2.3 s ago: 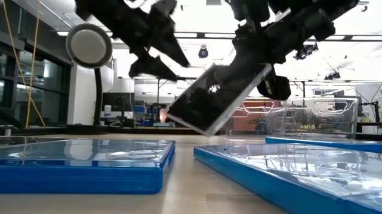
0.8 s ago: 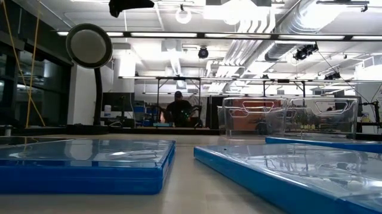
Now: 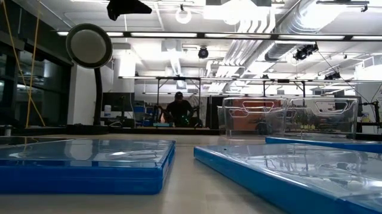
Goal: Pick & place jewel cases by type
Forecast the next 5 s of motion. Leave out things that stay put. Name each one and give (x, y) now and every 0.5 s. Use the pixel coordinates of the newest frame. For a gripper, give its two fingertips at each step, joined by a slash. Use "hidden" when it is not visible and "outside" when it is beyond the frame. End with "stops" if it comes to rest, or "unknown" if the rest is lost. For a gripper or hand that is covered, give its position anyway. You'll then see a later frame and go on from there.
black CD jewel case with white logo: hidden hidden hidden hidden (265, 40) (283, 74) (294, 88) (305, 103) (312, 112) (314, 113) (316, 114)
robot's left gripper: outside outside (152, 1)/outside (152, 1)/outside (152, 1)/outside (148, 7)/outside (144, 15)/(144, 2) (141, 19)/(141, 7) (138, 22)/(137, 12) stops
robot's right gripper: outside outside outside outside (263, 40)/(263, 40) (289, 72)/(289, 72) (310, 87)/(310, 87) (310, 97)/(311, 96) (305, 98)/(311, 96) (298, 100)/(307, 97) (309, 113)/(319, 110)

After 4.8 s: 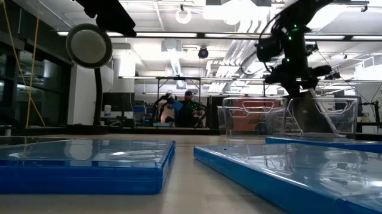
black CD jewel case with white logo: (315, 114) (318, 119) (318, 133) stops
robot's left gripper: (138, 23)/(137, 13) (136, 25)/(135, 14) (136, 25)/(135, 14) (136, 25)/(136, 15) (128, 34)/(132, 21) (65, 54)/(74, 43) (8, 63)/(26, 56) outside outside outside outside
robot's right gripper: (300, 106)/(309, 104) (299, 108)/(309, 105) (264, 77)/(273, 78) (220, 33)/(227, 40) outside/(206, 9) (190, 0)/(195, 21) (193, 17)/(197, 37) (190, 9)/(194, 31) (187, 13)/(192, 34) (186, 17)/(192, 36) (190, 30)/(198, 48)

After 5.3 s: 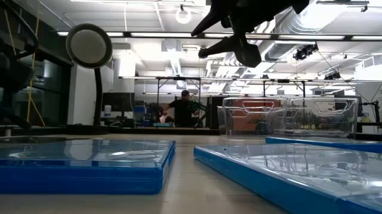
clear slim CD jewel case: (27, 141) (53, 141) (91, 141) (114, 141) (115, 141) (118, 141) (127, 141) (131, 141) (135, 141) stops
blue Blu-ray case: (81, 160) (88, 161) (100, 162) (105, 163) (105, 163) (108, 163) (114, 165) (118, 166) (121, 167) (124, 167) (125, 168)
blue Blu-ray case: (313, 169) (315, 170) (324, 170) (329, 170) (329, 170) (333, 170) (343, 171) (347, 171) (351, 171) (356, 171) (358, 171)
robot's left gripper: outside outside/(19, 126) (54, 127)/(76, 118) (80, 125)/(97, 119) (85, 129)/(98, 123) (90, 128)/(101, 119) (94, 134)/(105, 126) (94, 135)/(105, 127) (99, 133)/(110, 124) (107, 130)/(119, 118) (107, 129)/(119, 118)
robot's right gripper: (192, 35)/(200, 52) (205, 59)/(216, 72) (206, 61)/(216, 73) (217, 69)/(228, 79) (207, 83)/(221, 95) (183, 97)/(197, 112) (183, 98)/(203, 118) (183, 99)/(204, 120) (174, 121)/(195, 143) (173, 120)/(191, 140) (176, 124)/(197, 145)

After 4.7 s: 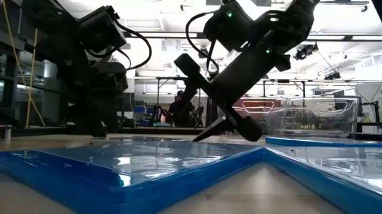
clear slim CD jewel case: (138, 141) (138, 141) (137, 141) (136, 141) (133, 139) (133, 127) (134, 124) (143, 130) (151, 135) (160, 139) (162, 140)
robot's left gripper: (107, 129)/(119, 118) (107, 129)/(118, 118) (107, 129)/(118, 118) (104, 129)/(114, 119) (104, 129)/(114, 118) (105, 129)/(116, 117) (107, 128)/(118, 116) (113, 125)/(126, 111) (128, 131)/(142, 114) (127, 133)/(142, 118) (125, 134)/(141, 119)
robot's right gripper: (172, 119)/(190, 140) (175, 124)/(197, 146) (153, 132)/(175, 156) (152, 121)/(172, 143) (151, 106)/(169, 128) (150, 84)/(166, 107) (150, 76)/(166, 100) (158, 89)/(176, 111) (181, 115)/(202, 130) (201, 131)/(223, 141) (196, 137)/(218, 148)

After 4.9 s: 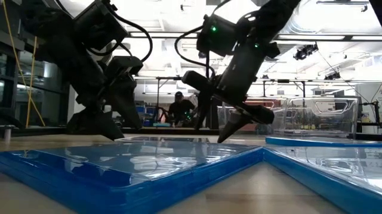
clear slim CD jewel case: (162, 140) (162, 140) (158, 140) (155, 139) (153, 134) (153, 122) (156, 118) (172, 127) (188, 136) (199, 140) (199, 140)
robot's left gripper: (126, 134)/(141, 119) (125, 134)/(141, 120) (124, 135)/(139, 121) (115, 141)/(129, 129) (113, 142)/(126, 131) (117, 140)/(130, 129) (121, 137)/(135, 125) (138, 127)/(150, 112) (141, 124)/(154, 108) (141, 123)/(154, 108) (149, 117)/(162, 99)
robot's right gripper: (196, 136)/(218, 147) (193, 143)/(216, 155) (185, 145)/(208, 159) (177, 127)/(198, 143) (171, 119)/(191, 136) (167, 88)/(184, 107) (155, 68)/(169, 90) (148, 58)/(162, 84) (156, 76)/(169, 96) (188, 115)/(204, 127) (206, 127)/(220, 134)

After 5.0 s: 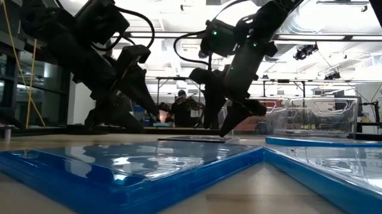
clear slim CD jewel case: (199, 140) (198, 140) (196, 140) (195, 141) (197, 141) (202, 141) (192, 142) (190, 143) (190, 143) (183, 142) (178, 142)
blue Blu-ray case: (125, 168) (125, 168) (124, 168) (123, 168) (123, 168) (120, 169) (103, 171) (100, 171) stops
robot's left gripper: (149, 117)/(162, 99) (147, 131)/(162, 115) (151, 131)/(166, 117) (147, 130)/(161, 119) (134, 129)/(146, 110) (137, 126)/(153, 109) (131, 130)/(148, 115) (132, 130)/(149, 115) (130, 132)/(148, 115) (126, 134)/(145, 118) (122, 147)/(141, 133)
robot's right gripper: (206, 127)/(220, 134) (212, 131)/(226, 136) (208, 127)/(225, 136) (193, 111)/(213, 125) (208, 127)/(226, 134) (225, 135)/(241, 138) (205, 123)/(224, 133) (207, 125)/(226, 135) (234, 138)/(252, 145) (216, 147)/(237, 160) (201, 138)/(220, 157)

